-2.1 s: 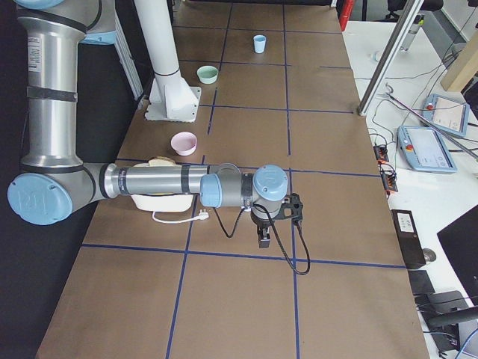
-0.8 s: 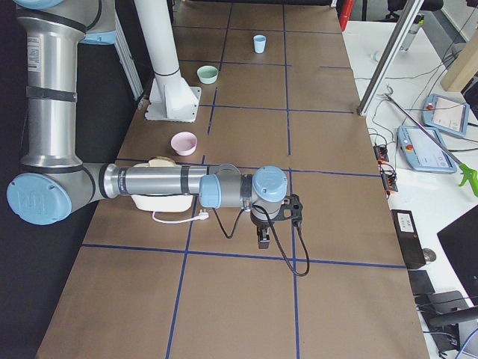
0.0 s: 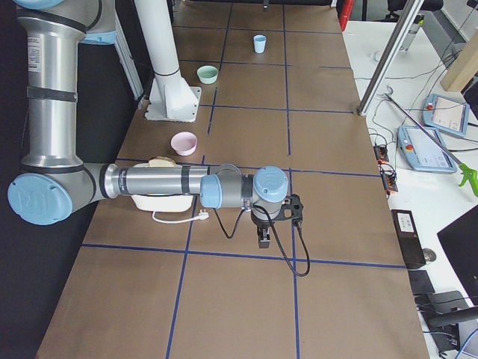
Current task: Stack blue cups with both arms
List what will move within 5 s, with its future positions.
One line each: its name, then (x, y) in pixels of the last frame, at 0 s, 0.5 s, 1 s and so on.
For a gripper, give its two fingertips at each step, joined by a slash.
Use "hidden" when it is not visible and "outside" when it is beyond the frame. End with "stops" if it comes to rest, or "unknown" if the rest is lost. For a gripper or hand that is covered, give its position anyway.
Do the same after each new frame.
light blue cup: (259, 44) (259, 44) (259, 44) (260, 45) (260, 46) (265, 62) (265, 78) (264, 91) (263, 99) stops
robot's left gripper: (264, 6)/(263, 12) (260, 25)/(259, 31) (259, 34)/(259, 40) (258, 36)/(257, 43) (256, 42)/(256, 44) (265, 56)/(265, 56) (261, 83)/(261, 84) (261, 93)/(261, 93) (261, 98)/(261, 98) (260, 96)/(261, 101) (268, 84)/(270, 93)
robot's right gripper: (260, 217)/(262, 242) (261, 216)/(264, 241) (262, 215)/(265, 240) (262, 214)/(266, 239) (262, 213)/(266, 238) (262, 211)/(267, 236) (262, 211)/(267, 235) (262, 210)/(267, 235) (261, 209)/(266, 233) (260, 206)/(265, 230) (259, 196)/(261, 218)

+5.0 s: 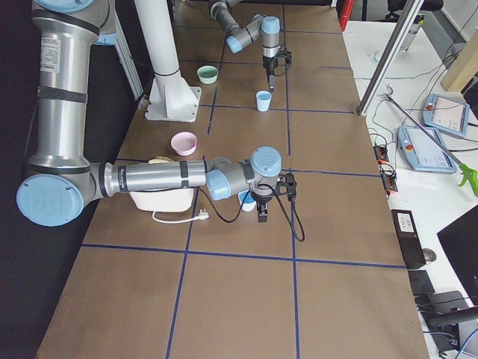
light blue cup: (247, 200) (247, 200) (247, 200) (247, 200) (254, 185) (264, 162) (271, 133) (275, 97) (272, 89) (267, 89) hidden
robot's left gripper: (268, 84)/(270, 93) (268, 81)/(271, 89) (269, 80)/(271, 88) (268, 79)/(270, 87) (267, 77)/(269, 85) (269, 69)/(271, 76) (269, 61)/(272, 68) stops
robot's right gripper: (259, 196)/(261, 218) (252, 193)/(252, 215) (247, 195)/(248, 216) (245, 200)/(246, 220) (246, 201)/(247, 213) (257, 186)/(257, 186) (275, 125)/(275, 125) (274, 96)/(274, 97) (268, 92)/(268, 92) (263, 93)/(263, 94) (265, 94)/(265, 95)

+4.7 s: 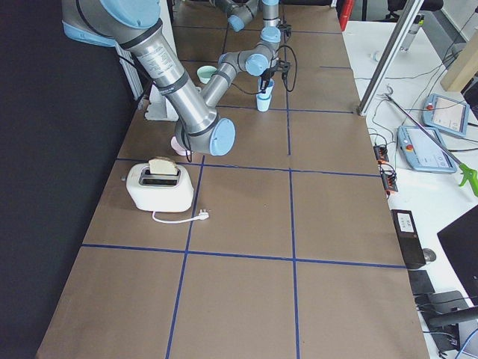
robot's left gripper: (269, 60)/(271, 67) (270, 59)/(271, 66) (277, 43)/(275, 51) (286, 14)/(282, 21) outside/(281, 4) (275, 0)/(273, 5) (271, 0)/(271, 6) stops
robot's right gripper: (264, 94)/(263, 94) (266, 92)/(265, 99) (277, 117)/(276, 132) (295, 178)/(300, 198) (293, 221)/(301, 245) (282, 233)/(288, 258) (278, 235)/(283, 260) (280, 234)/(285, 259) (280, 233)/(286, 259) (281, 232)/(287, 258) (285, 232)/(290, 258)

